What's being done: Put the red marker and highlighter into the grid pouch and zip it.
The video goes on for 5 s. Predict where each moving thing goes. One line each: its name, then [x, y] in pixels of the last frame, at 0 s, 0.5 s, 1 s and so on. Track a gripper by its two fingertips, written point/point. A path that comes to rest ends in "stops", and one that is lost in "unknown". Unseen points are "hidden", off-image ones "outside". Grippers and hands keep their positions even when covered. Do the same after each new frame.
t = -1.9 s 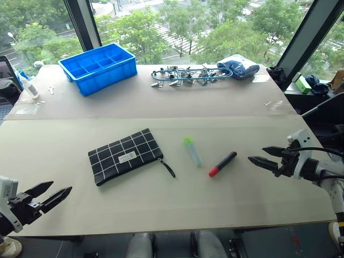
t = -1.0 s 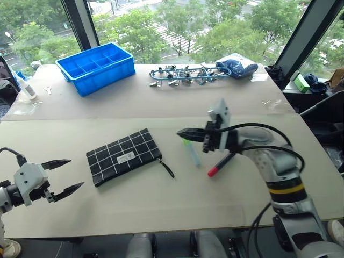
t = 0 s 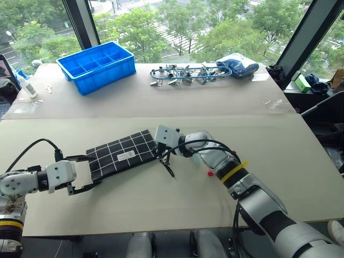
black grid pouch: [125, 157] [126, 154] [126, 151] [129, 143] [133, 136] [135, 131] [137, 131] [135, 130] [137, 130] [140, 130] [142, 131]
left gripper: [97, 157]/[102, 182] [107, 156]/[111, 175] [111, 165]/[112, 169] [115, 157]/[116, 159] [118, 148]/[121, 150] [121, 143]/[124, 145] [124, 143]/[126, 145] [123, 141]/[125, 144] [123, 140]/[126, 142] [125, 139]/[128, 141] [130, 141]/[132, 144]
right gripper: [156, 156]/[154, 148] [157, 156]/[154, 148] [158, 154]/[157, 146] [163, 147]/[167, 138] [169, 139]/[178, 130] [166, 133]/[178, 125] [163, 131]/[169, 127] [160, 128]/[163, 127] [138, 137]/[140, 135] [133, 143]/[136, 141] [184, 140]/[190, 136]

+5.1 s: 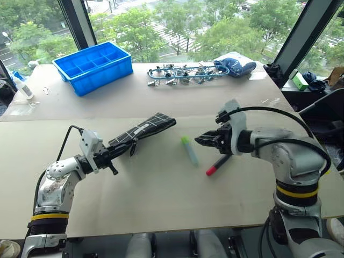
black grid pouch: [142, 131] [146, 129] [150, 130] [151, 129] [152, 128] [154, 128] [154, 128] [154, 129] [155, 128] [157, 128] [158, 128]
red-capped black marker: [222, 163] [222, 163] [222, 163] [222, 163] [222, 163] [222, 163] [222, 165] [238, 157] [210, 139] [203, 133] [196, 128]
left gripper: [131, 142]/[133, 144] [135, 141]/[138, 144] [142, 141]/[145, 143] [143, 141]/[145, 143] [145, 141]/[147, 143] stops
right gripper: [195, 139]/[201, 135] [218, 153]/[228, 150] [220, 154]/[234, 153] [219, 151]/[233, 152] [219, 160]/[230, 163] [212, 163]/[226, 166] [217, 164]/[223, 166] [234, 157]/[241, 157] [207, 140]/[210, 136] [201, 134]/[203, 130] [194, 128]/[195, 124]

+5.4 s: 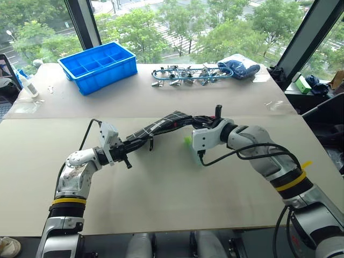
black grid pouch: [160, 128] [157, 133] [157, 134] [161, 130] [162, 132] [162, 132] [163, 132] [163, 131] [163, 132] [163, 134] [161, 137]
red-capped black marker: [191, 123] [173, 129] hidden hidden hidden hidden hidden hidden hidden hidden hidden
green highlighter: [192, 151] [192, 151] [192, 151] [192, 151] [192, 151] [192, 151] [194, 149] [217, 113] [201, 122] [185, 133] [171, 140]
right gripper: [188, 124]/[190, 119] [167, 134]/[169, 130] [161, 137]/[162, 129] [177, 129]/[180, 113] [188, 143]/[196, 130] [191, 156]/[201, 147] [193, 152]/[198, 147] [216, 118]/[221, 113] [201, 125]/[204, 118] [184, 135]/[186, 129] [169, 142]/[171, 136]

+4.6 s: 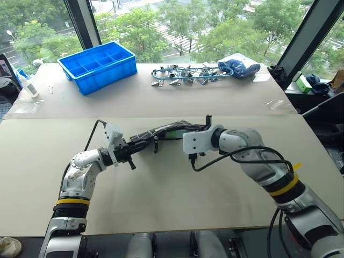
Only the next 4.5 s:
black grid pouch: [163, 134] [160, 138] [163, 132] [166, 134] [167, 135] [166, 134] [167, 134] [171, 137] [171, 136] [171, 141]
green highlighter: [182, 135] [169, 141] hidden hidden hidden hidden hidden hidden hidden hidden
left gripper: [148, 140]/[151, 142] [148, 142]/[150, 144] [149, 142]/[152, 144] [150, 141]/[153, 143] [151, 140]/[154, 143] [150, 141]/[153, 143] [152, 141]/[155, 143] [155, 142]/[157, 144] [154, 142]/[157, 144] [156, 147]/[159, 153]
right gripper: [181, 137]/[182, 132] [166, 144]/[168, 137] [184, 135]/[190, 115] [176, 162]/[185, 150] [159, 158]/[168, 149] [155, 147]/[159, 144] [157, 143]/[159, 141] [204, 147]/[206, 145] [197, 150]/[205, 142] [222, 155]/[230, 144]

